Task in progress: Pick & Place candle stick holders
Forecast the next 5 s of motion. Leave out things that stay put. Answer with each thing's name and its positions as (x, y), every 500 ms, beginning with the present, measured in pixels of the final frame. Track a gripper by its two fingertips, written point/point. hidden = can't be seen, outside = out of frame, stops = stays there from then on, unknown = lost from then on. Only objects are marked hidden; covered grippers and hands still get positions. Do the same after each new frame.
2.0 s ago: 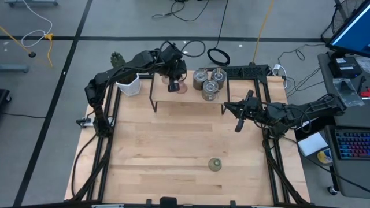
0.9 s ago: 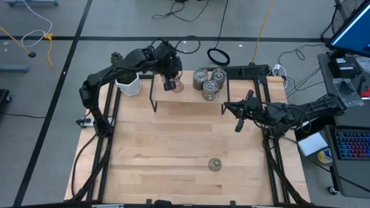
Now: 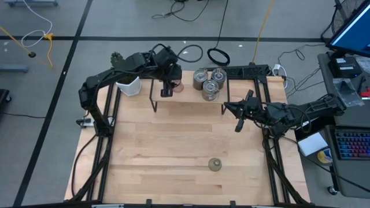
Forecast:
pink glass candle holder: (177, 85) (177, 84) (177, 84) (177, 82) (178, 80) stops
robot's left gripper: (178, 78)/(177, 85) (178, 77)/(178, 86) (177, 78)/(177, 84) (177, 79)/(177, 81) (179, 77)/(179, 78) (178, 72)/(178, 74) (179, 72)/(179, 74) (178, 72)/(178, 74) (179, 70)/(179, 75) (182, 90)/(182, 96) (187, 118)/(185, 125)

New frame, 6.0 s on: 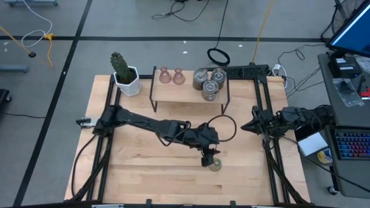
green glass candle holder: (215, 164) (215, 164) (215, 164) (215, 164) (215, 164) (214, 164) (211, 160) (196, 144) (181, 113) (170, 88) (172, 90)
robot's left gripper: (219, 144)/(220, 153) (217, 155)/(219, 163) (217, 153)/(219, 160) (216, 155)/(219, 162) (215, 157)/(218, 164) (216, 159)/(216, 161) (214, 159)/(214, 160) (200, 141)/(200, 142) (179, 94)/(180, 94) (171, 81)/(172, 81) (174, 85)/(174, 85)

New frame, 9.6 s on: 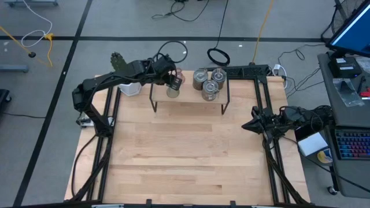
robot's left gripper: (169, 77)/(174, 79) (164, 75)/(168, 77) (158, 105)/(160, 111) (146, 112)/(148, 119) (149, 123)/(150, 129) (137, 111)/(138, 117) (135, 114)/(135, 119) (139, 117)/(139, 123) (140, 118)/(140, 123) (141, 118)/(140, 124) (144, 121)/(143, 126)
robot's right gripper: (243, 126)/(243, 126) (243, 126)/(243, 126) (243, 126)/(243, 126) (243, 127)/(243, 127) (243, 127)/(243, 127) (243, 127)/(243, 127) (243, 127)/(243, 127) (242, 126)/(242, 126) (238, 135)/(238, 135) (239, 139)/(239, 139) (235, 136)/(235, 136)

